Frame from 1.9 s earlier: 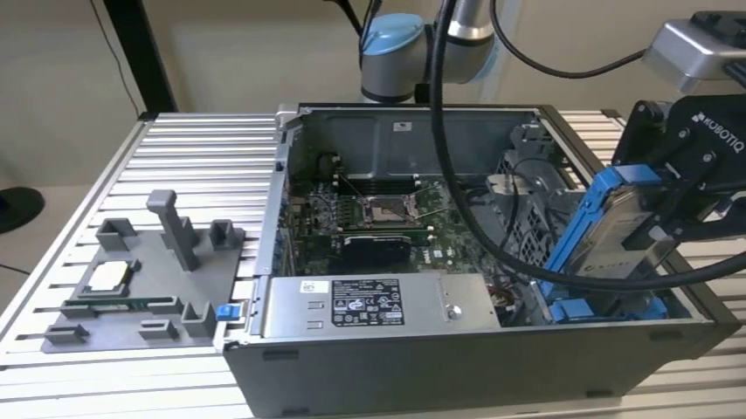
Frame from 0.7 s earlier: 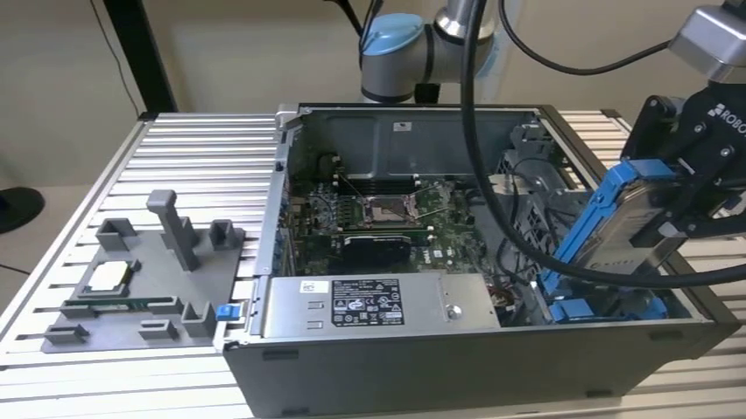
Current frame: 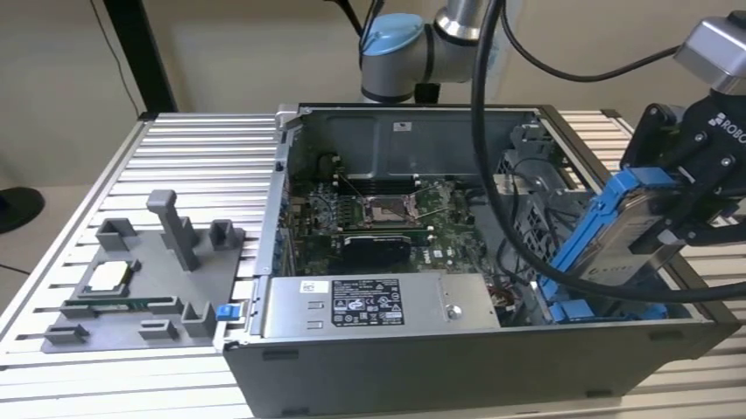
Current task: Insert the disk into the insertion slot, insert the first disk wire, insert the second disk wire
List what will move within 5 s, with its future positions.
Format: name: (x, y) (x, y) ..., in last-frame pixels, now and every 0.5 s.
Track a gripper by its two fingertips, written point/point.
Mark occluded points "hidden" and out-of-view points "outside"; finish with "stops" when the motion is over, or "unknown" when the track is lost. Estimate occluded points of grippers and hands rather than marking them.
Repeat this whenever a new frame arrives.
hard disk in blue caddy: (619, 240) (619, 241) (616, 239) (614, 236) (612, 234) (615, 229) (621, 219) (627, 205) (634, 198) (638, 210) (636, 219)
gripper: (630, 236)/(630, 236) (632, 237)/(632, 237) (629, 235)/(629, 235) (625, 232)/(625, 232) (624, 231)/(624, 231) (625, 229)/(625, 229) (632, 219)/(632, 219) (641, 207)/(641, 207) (649, 200)/(649, 200) (656, 211)/(656, 211) (651, 219)/(651, 219)

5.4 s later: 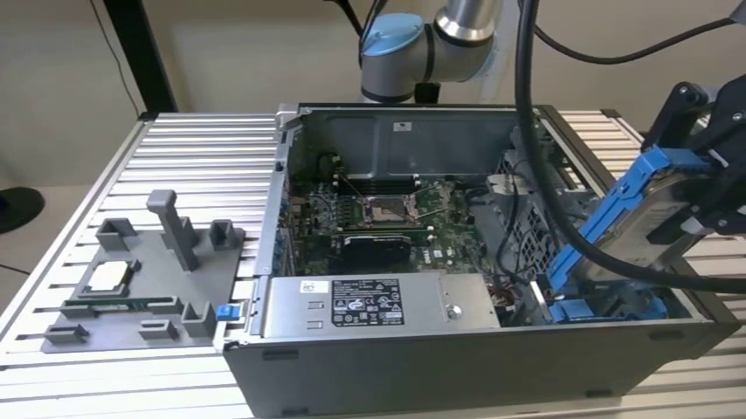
hard disk in blue caddy: (633, 226) (629, 230) (624, 235) (619, 239) (617, 239) (617, 240) stops
gripper: (648, 225)/(648, 225) (646, 229)/(646, 229) (637, 231)/(637, 231) (630, 235)/(630, 235) (629, 237)/(629, 237) stops

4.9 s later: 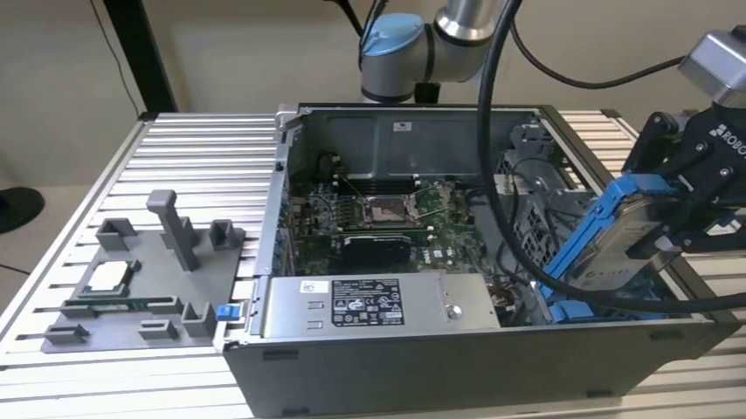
hard disk in blue caddy: (615, 244) (610, 249) (605, 254) (602, 260) (598, 265) (581, 289) (565, 311) stops
gripper: (629, 241)/(629, 241) (624, 243)/(624, 243) (618, 248)/(618, 248) (613, 254)/(613, 254) (609, 260)/(609, 260) (594, 220)/(641, 296) (599, 212)/(648, 288) (604, 203)/(654, 280) (602, 200)/(653, 275) (600, 191)/(650, 265) (595, 186)/(644, 256)

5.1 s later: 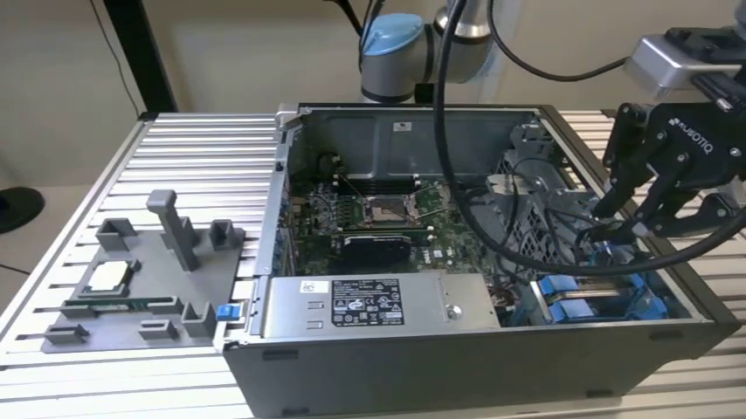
gripper: (595, 186)/(644, 256) (589, 189)/(639, 258) (589, 196)/(641, 264) (594, 197)/(648, 265) (594, 198)/(648, 266) (595, 201)/(651, 268) (594, 201)/(649, 268) (593, 201)/(645, 268) stops

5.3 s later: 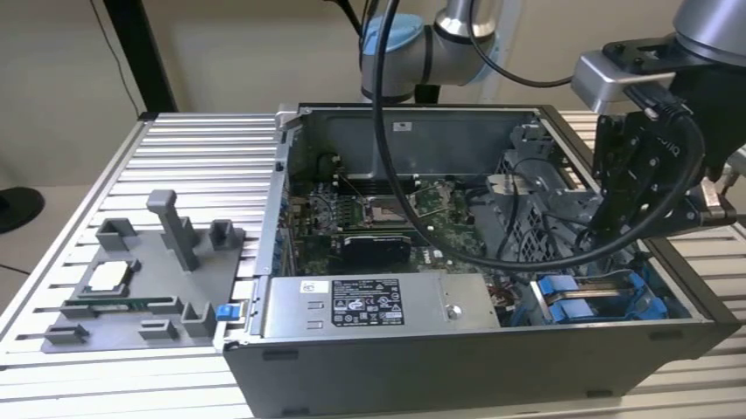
gripper: (589, 194)/(639, 262) (588, 195)/(637, 263) (588, 198)/(638, 266) (606, 238)/(607, 238) (606, 238)/(606, 238) (608, 241)/(608, 241) (611, 246)/(611, 246) (614, 250)/(614, 250) stops

